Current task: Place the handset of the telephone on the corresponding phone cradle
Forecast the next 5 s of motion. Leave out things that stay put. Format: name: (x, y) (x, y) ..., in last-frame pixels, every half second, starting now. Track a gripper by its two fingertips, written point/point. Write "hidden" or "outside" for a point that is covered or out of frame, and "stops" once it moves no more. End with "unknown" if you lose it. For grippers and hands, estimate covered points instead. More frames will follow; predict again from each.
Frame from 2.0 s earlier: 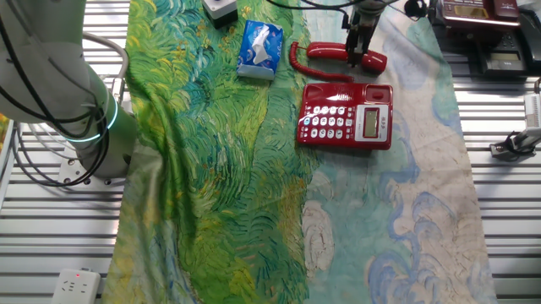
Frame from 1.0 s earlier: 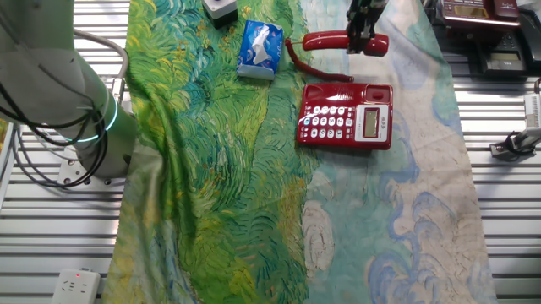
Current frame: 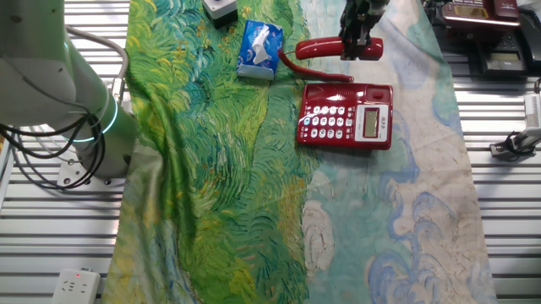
red telephone handset: (340, 48) (336, 53) (330, 68) (335, 72) (339, 75) (343, 78) (341, 81) (342, 83) (344, 85) (347, 86) (349, 85)
gripper: (342, 42)/(344, 59) (338, 49)/(340, 66) (333, 61)/(336, 79) (338, 66)/(341, 83) (344, 68)/(348, 84) (345, 71)/(348, 87) (345, 75)/(346, 93) (347, 78)/(349, 95) (348, 78)/(351, 95) (352, 78)/(353, 95) (354, 78)/(356, 95)

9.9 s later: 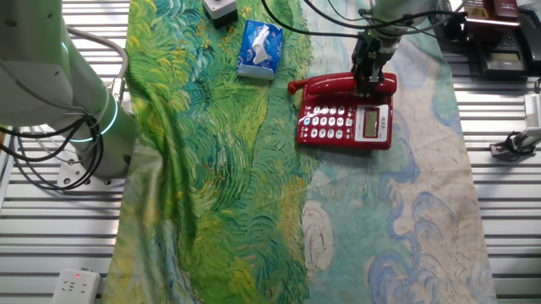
gripper: (355, 77)/(357, 94) (355, 77)/(357, 94) (355, 76)/(357, 94) (356, 76)/(357, 94) (353, 81)/(354, 98) (354, 82)/(355, 100) (354, 83)/(356, 100) (355, 83)/(357, 100) (357, 79)/(359, 101) (356, 66)/(363, 103) (355, 62)/(361, 96)

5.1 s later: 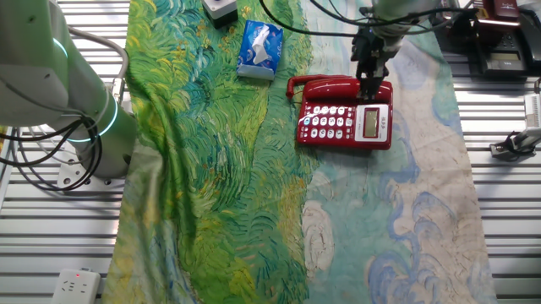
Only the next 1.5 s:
gripper: (355, 62)/(361, 96) (355, 71)/(358, 88) (358, 79)/(358, 80) (357, 79)/(357, 79)

